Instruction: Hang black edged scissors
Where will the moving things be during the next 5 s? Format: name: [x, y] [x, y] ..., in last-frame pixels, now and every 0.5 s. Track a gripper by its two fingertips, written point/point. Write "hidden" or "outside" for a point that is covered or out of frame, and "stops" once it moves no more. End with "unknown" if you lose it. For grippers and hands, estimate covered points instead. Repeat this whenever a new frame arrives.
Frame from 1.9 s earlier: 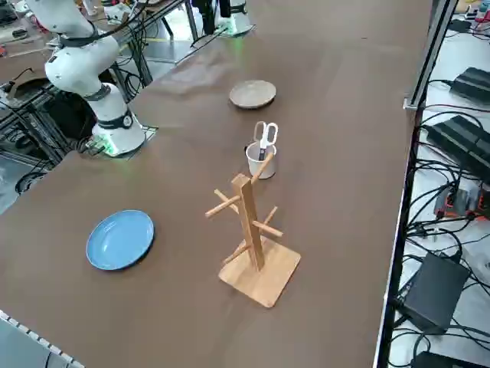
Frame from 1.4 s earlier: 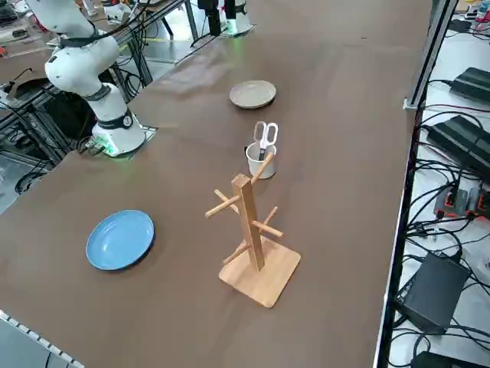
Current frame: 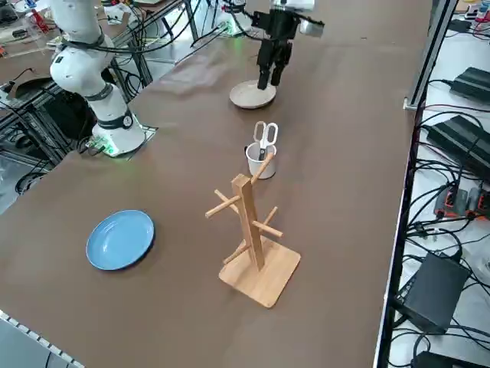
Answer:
white-handled scissors: [264, 143] [264, 143] [264, 143] [264, 143] [264, 143] [264, 143] [265, 143] [266, 141] [267, 134] [271, 118] [266, 117]
black two-finger gripper: [261, 89]/[275, 85] [261, 104]/[273, 100] [260, 118]/[271, 115] [260, 127]/[269, 124] [261, 128]/[267, 126] [261, 130]/[265, 128] [262, 130]/[266, 127] [263, 128]/[267, 126] [264, 121]/[268, 118] [268, 103]/[271, 101] [261, 103]/[265, 100]

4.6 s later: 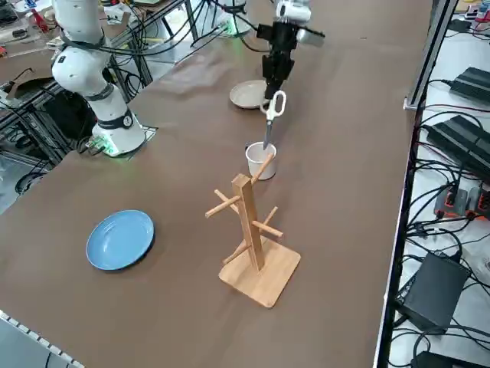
white-handled scissors: [272, 113] [265, 118] [257, 122] [250, 126] [266, 135] [281, 145] [279, 154] [271, 163] [261, 170] [251, 177] [248, 183]
black two-finger gripper: [269, 99]/[272, 97] [259, 104]/[263, 101] [249, 109]/[253, 106] [239, 114]/[244, 110] [254, 125]/[260, 121] [269, 137]/[275, 131] [267, 147]/[273, 141] [259, 157]/[266, 150] [250, 164]/[256, 158] [240, 171]/[247, 165] [241, 166]/[254, 153]

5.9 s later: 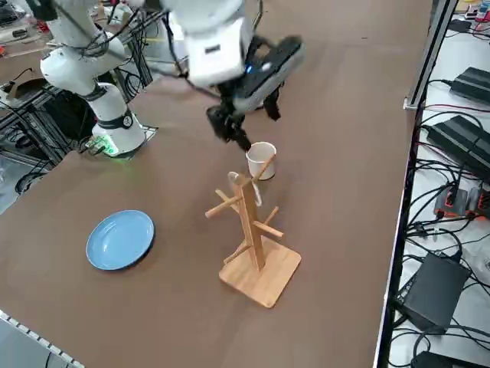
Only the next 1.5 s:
black two-finger gripper: [247, 149]/[276, 119] [237, 114]/[262, 88] [227, 79]/[249, 57] [217, 44]/[235, 27]

